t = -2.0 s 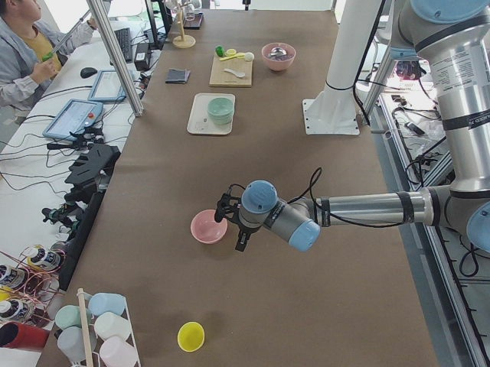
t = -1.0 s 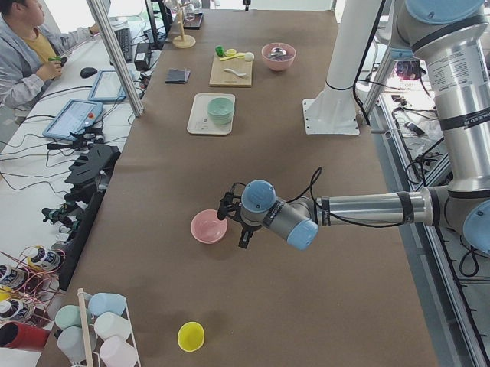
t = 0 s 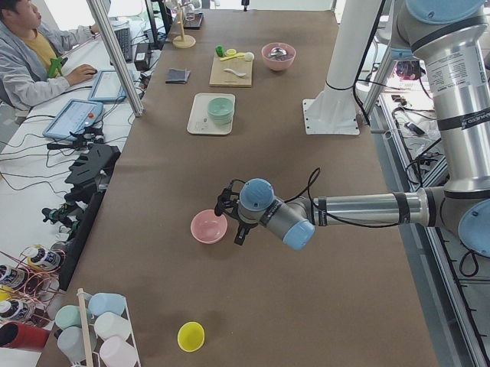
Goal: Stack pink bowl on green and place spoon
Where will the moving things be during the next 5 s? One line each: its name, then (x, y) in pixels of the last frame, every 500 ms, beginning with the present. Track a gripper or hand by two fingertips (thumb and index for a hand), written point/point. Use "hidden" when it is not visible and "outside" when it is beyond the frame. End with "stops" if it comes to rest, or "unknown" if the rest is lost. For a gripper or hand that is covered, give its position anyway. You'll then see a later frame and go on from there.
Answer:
small pink bowl: (209, 226) (209, 226) (209, 226) (209, 226) (208, 226) (208, 226) (207, 225) (206, 221) (205, 219) (204, 217) hidden
left gripper: (237, 245)/(240, 242) (238, 246)/(241, 243) (238, 246)/(241, 244) (233, 247)/(236, 245) (222, 247)/(225, 245) (212, 248)/(214, 245) (205, 247)/(207, 244) (203, 246)/(206, 243) (199, 246)/(202, 244) (196, 243)/(198, 240) (196, 230)/(198, 227)
right gripper: (244, 11)/(247, 11) (243, 12)/(246, 12) (242, 13)/(245, 13) (240, 15)/(243, 15) (237, 19)/(239, 19) (234, 23)/(236, 23) (232, 26)/(234, 26) stops
hand on the right: (94, 29)/(100, 28) (74, 24)/(76, 20) (53, 19)/(52, 12) (42, 17)/(39, 8) (41, 19)/(39, 10) (41, 20)/(38, 11) (41, 22)/(38, 13) (41, 25)/(38, 15) (44, 28)/(41, 18) (48, 27)/(46, 18) (51, 20)/(48, 11)

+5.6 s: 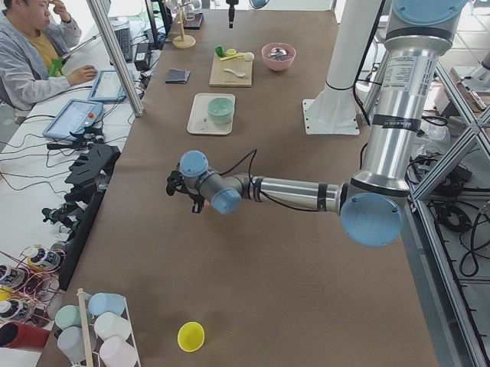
green-handled reacher stick: (78, 49) (79, 49) (79, 50) (80, 50) (80, 50) (80, 50) (80, 50) (80, 49) (81, 46) (78, 42) (69, 35)
left gripper: (195, 213)/(198, 210) (206, 171)/(208, 168) (216, 129)/(218, 126) (221, 108)/(221, 105) (217, 109)/(218, 106) (216, 110)/(217, 107) (215, 110)/(216, 107) (210, 115)/(212, 112) (196, 132)/(197, 129) (184, 149)/(186, 145) (181, 165)/(182, 162)
right gripper: (230, 28)/(232, 28) (232, 37)/(234, 37) (234, 46)/(236, 46) (235, 54)/(238, 54) (236, 61)/(239, 61) (235, 65)/(237, 65) (233, 69)/(235, 69) (230, 72)/(232, 72) (221, 73)/(224, 74) (215, 76)/(218, 77) (214, 83)/(217, 84)
hand on the left: (91, 76)/(97, 71) (91, 76)/(97, 71) (91, 76)/(97, 71) (91, 75)/(97, 71) (92, 75)/(98, 70) (92, 75)/(98, 71) (93, 75)/(99, 71) (89, 73)/(95, 70) (74, 65)/(79, 68) (64, 58)/(69, 65) (65, 55)/(70, 62)
hand on the right: (55, 11)/(50, 2) (71, 22)/(71, 19) (87, 33)/(92, 37) (96, 39)/(103, 47) (96, 39)/(103, 47) (89, 41)/(96, 49) (81, 44)/(87, 52) (76, 45)/(82, 53) (75, 41)/(80, 50) (72, 35)/(76, 42) (64, 24)/(66, 23)

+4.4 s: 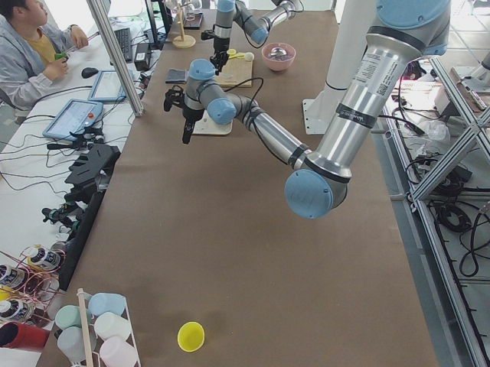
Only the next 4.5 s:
green-handled reacher stick: (81, 44) (71, 37) (62, 31) (57, 28) (57, 31) (57, 31) (56, 29) stops
left gripper: (185, 144)/(187, 141) (182, 160)/(183, 157) (179, 176)/(180, 173) (176, 194)/(178, 191) (174, 214)/(176, 211) (173, 230)/(175, 227) (174, 231)/(176, 227) (177, 234)/(178, 230) (180, 238)/(182, 234) (182, 239)/(183, 235)
right gripper: (215, 74)/(218, 75) (214, 81)/(218, 82) (213, 88)/(217, 88) (214, 76)/(218, 76) (218, 43)/(221, 43) (221, 18)/(223, 18) outside outside outside outside
hand on the left: (64, 59)/(68, 66) (64, 56)/(70, 63) (65, 53)/(71, 60) (66, 52)/(72, 59) stops
hand on the right: (74, 39)/(79, 47) (67, 27)/(69, 29) (59, 15)/(59, 10) (56, 11)/(55, 2) (59, 14)/(57, 6) (59, 16)/(58, 8) (55, 13)/(54, 4) (54, 11)/(53, 2) (55, 11)/(53, 2) (55, 11)/(57, 2)

